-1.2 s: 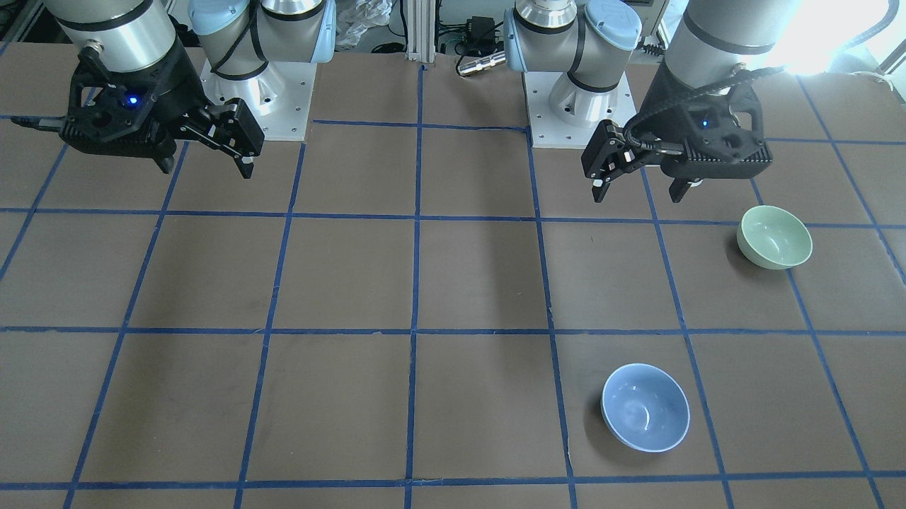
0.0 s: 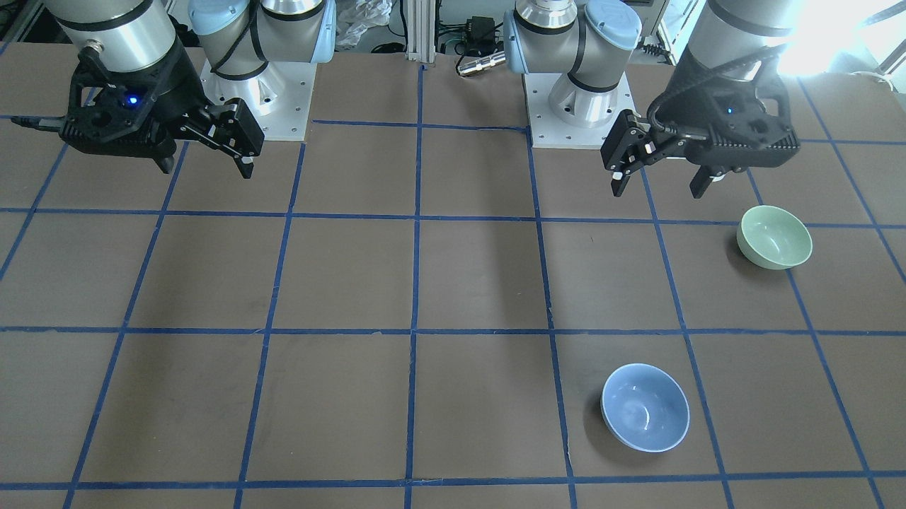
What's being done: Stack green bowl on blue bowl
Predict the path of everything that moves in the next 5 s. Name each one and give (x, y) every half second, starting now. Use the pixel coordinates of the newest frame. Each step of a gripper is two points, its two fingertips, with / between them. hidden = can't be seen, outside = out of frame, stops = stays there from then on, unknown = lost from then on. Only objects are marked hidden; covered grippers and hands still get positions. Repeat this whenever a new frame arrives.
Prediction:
green bowl: (774, 238) (774, 238) (774, 238) (774, 238) (774, 238) (773, 237) (772, 236) (775, 255) (778, 273) (760, 305) (726, 345)
robot's left gripper: (690, 194)/(618, 193) (786, 212)/(722, 213) (837, 216)/(784, 213) (839, 225)/(793, 220) (826, 237)/(785, 232) (805, 243)/(779, 239) (800, 246)/(783, 243) (798, 243)/(796, 243) (820, 261)/(818, 261) (787, 321)/(785, 320) (731, 368)/(729, 368)

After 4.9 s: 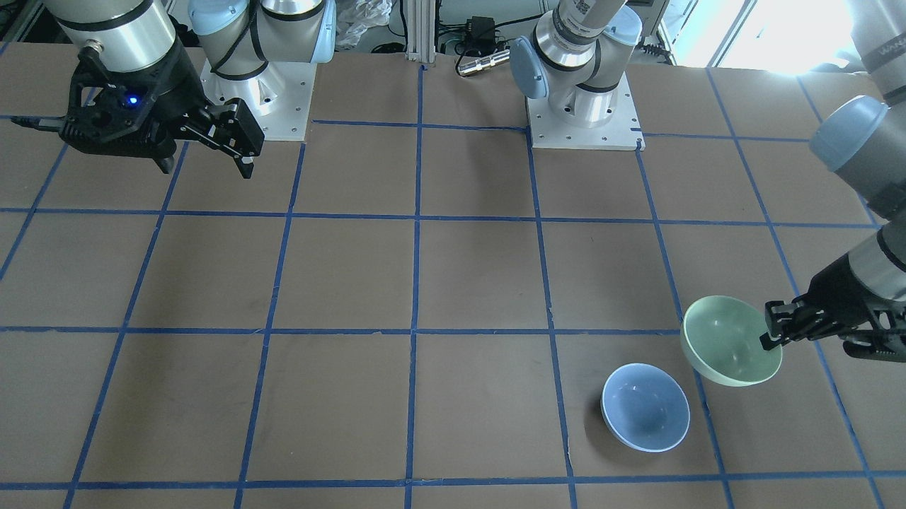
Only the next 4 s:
green bowl: (731, 341) (706, 363) (681, 385) (660, 402) (651, 404) stops
robot's left gripper: (742, 360)/(740, 360) (707, 392)/(705, 392) (705, 396)/(703, 396) (696, 399)/(694, 399) (699, 402)/(684, 404) (711, 396)/(662, 397) (693, 333)/(626, 336) (681, 227)/(609, 229) (682, 195)/(609, 197)

